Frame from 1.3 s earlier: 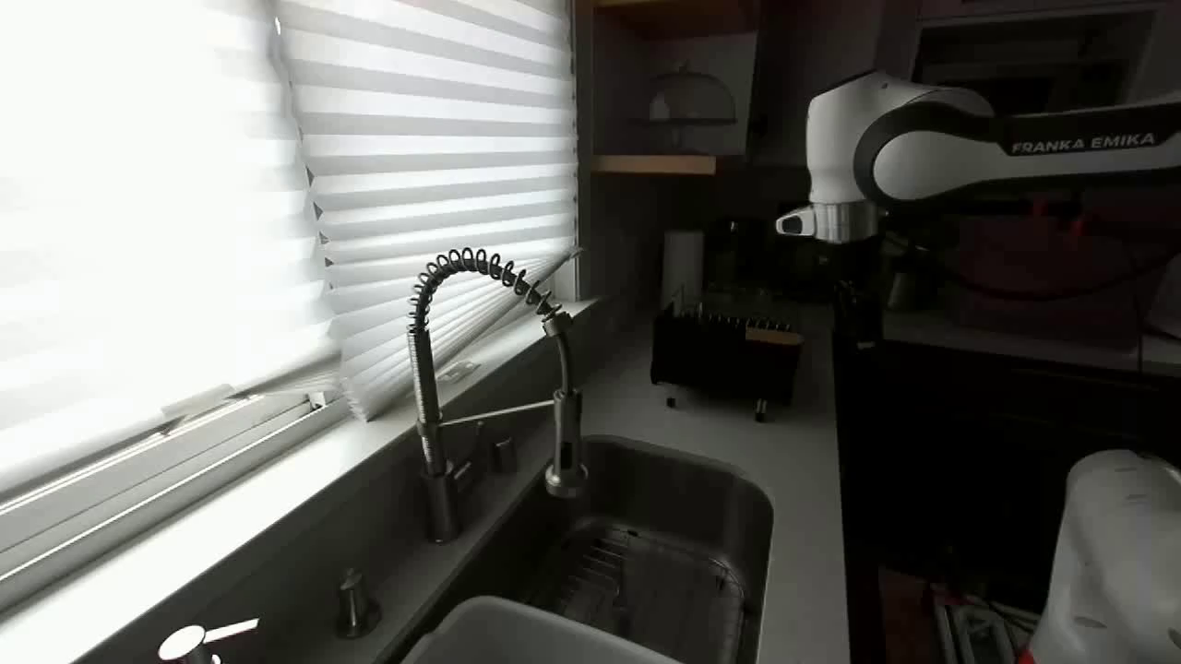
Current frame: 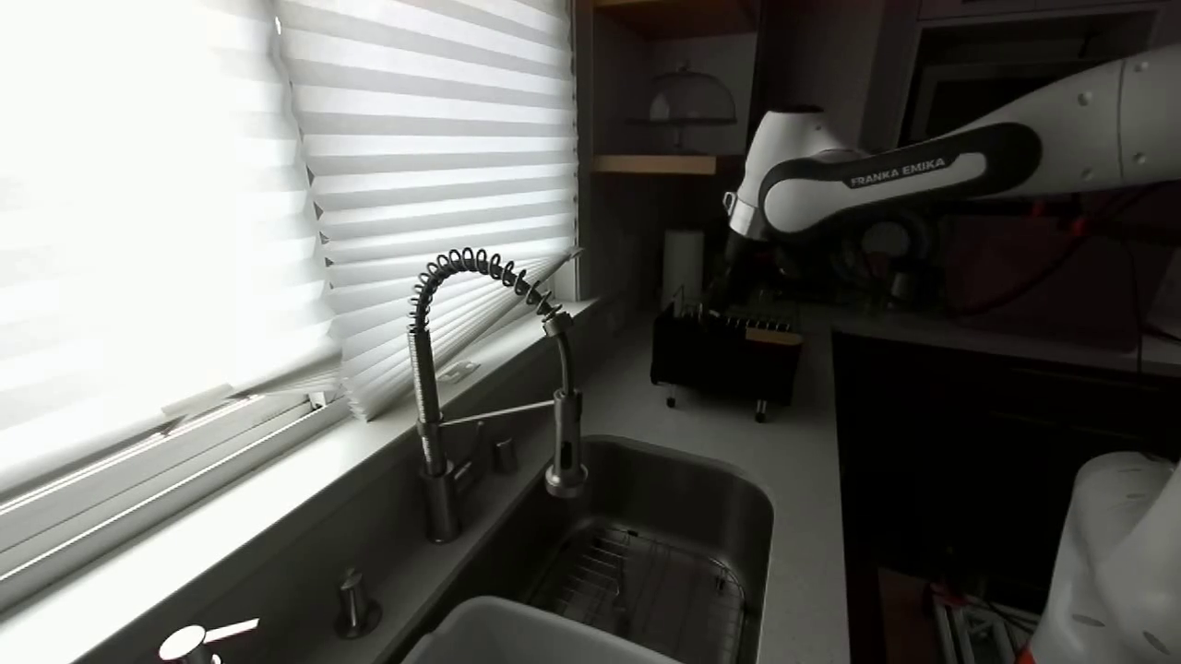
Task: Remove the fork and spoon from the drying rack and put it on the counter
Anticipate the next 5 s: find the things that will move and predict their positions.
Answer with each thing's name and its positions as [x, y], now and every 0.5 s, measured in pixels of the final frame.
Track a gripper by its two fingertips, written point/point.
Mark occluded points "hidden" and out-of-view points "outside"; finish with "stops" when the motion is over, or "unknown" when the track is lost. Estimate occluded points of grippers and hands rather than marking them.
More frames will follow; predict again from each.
metal spoon: [699, 325] [699, 325] [699, 325] [699, 325] [699, 325] [699, 325] [701, 323] [705, 311] [710, 294] [716, 294] [727, 319]
metal fork: [703, 325] [703, 325] [703, 325] [703, 325] [703, 325] [703, 325] [705, 323] [708, 311] [713, 294] [719, 294] [729, 319]
gripper: [739, 305]/[716, 325] [716, 300]/[681, 309] [722, 299]/[682, 301] [723, 306]/[684, 307] [713, 315]/[687, 316] [701, 320]/[697, 320] [701, 312]/[697, 313] [703, 293]/[699, 293] [704, 264]/[700, 264] [703, 250]/[699, 250] [706, 282]/[702, 283]

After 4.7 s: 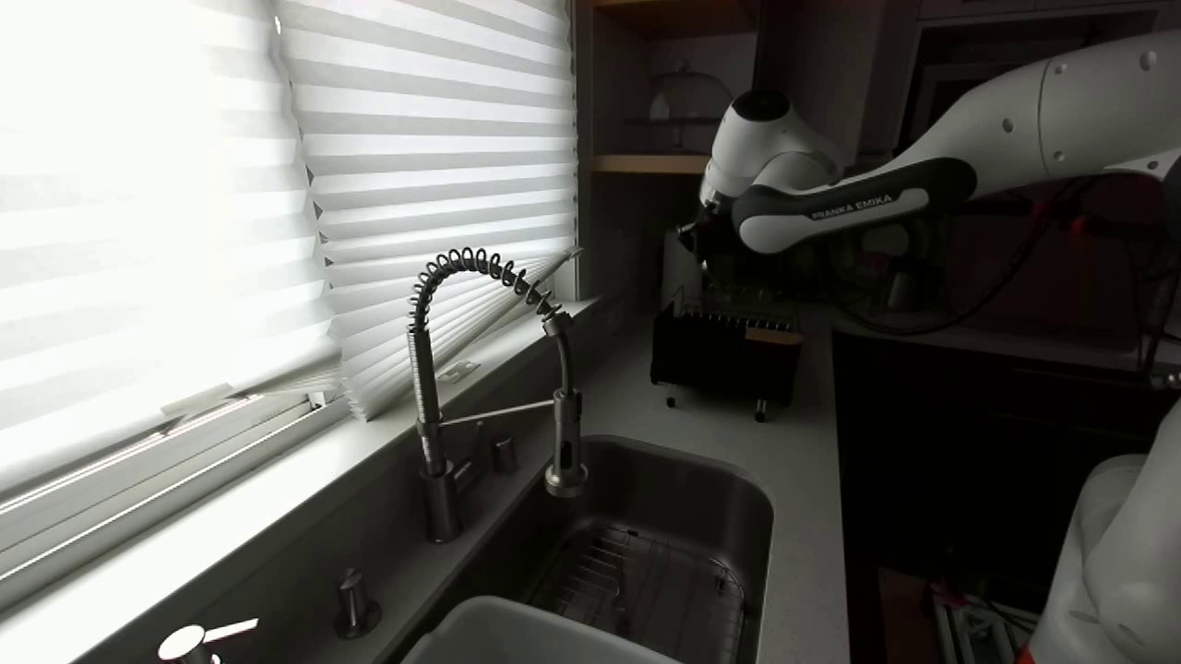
metal spoon: [718, 295] [731, 332] [736, 382] [740, 419] [743, 435] stops
metal fork: [721, 295] [733, 332] [738, 382] [743, 419] [745, 433] stops
gripper: [703, 259]/[699, 259] [708, 300]/[704, 300] [708, 356]/[704, 357] [718, 409]/[714, 410] [712, 420]/[709, 422] [707, 424]/[704, 426] [710, 421]/[695, 431] [713, 400]/[680, 419] [727, 354]/[690, 372] [748, 299]/[710, 317] [767, 291]/[728, 308]

